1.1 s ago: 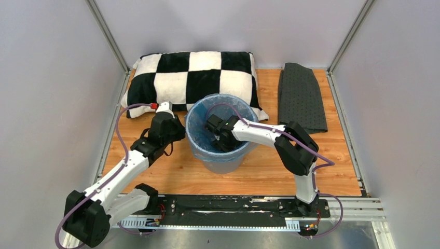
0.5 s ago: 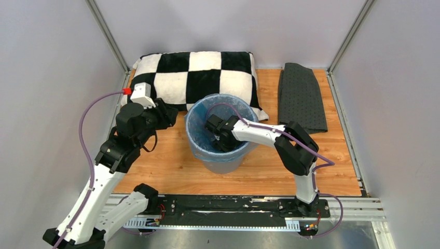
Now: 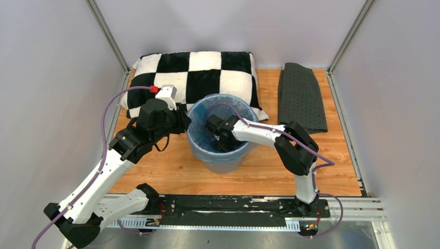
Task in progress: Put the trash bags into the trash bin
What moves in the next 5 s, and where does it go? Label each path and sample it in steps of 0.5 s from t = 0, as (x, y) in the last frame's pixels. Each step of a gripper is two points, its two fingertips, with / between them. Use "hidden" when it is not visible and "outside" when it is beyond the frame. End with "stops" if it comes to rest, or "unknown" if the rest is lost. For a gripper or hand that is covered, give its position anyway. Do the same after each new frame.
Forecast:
robot's right gripper: (229, 161)/(239, 152) (229, 161)/(239, 152) (229, 160)/(239, 151) (230, 162)/(241, 153) (226, 162)/(237, 152) (228, 161)/(238, 152) (230, 157)/(236, 152) (232, 159)/(238, 155) (232, 156)/(238, 151) (229, 152)/(234, 148) (229, 151)/(234, 147)

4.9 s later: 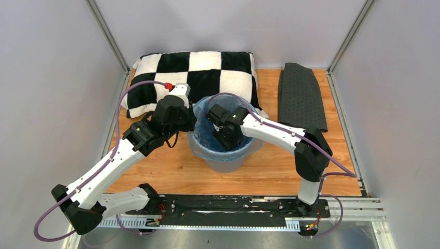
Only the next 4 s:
robot's left gripper: (192, 118)/(196, 119) (192, 118)/(196, 119) (190, 117)/(197, 118) (185, 114)/(199, 115) (177, 111)/(199, 112) (177, 107)/(199, 111) (171, 106)/(194, 111) (170, 109)/(192, 114) (168, 110)/(190, 114)
robot's right gripper: (229, 151)/(234, 147) (229, 147)/(234, 143) (229, 143)/(235, 139) (229, 139)/(234, 135) (225, 135)/(236, 128) (226, 119)/(246, 108) (253, 117)/(276, 109) (260, 118)/(283, 111) (259, 117)/(282, 110)

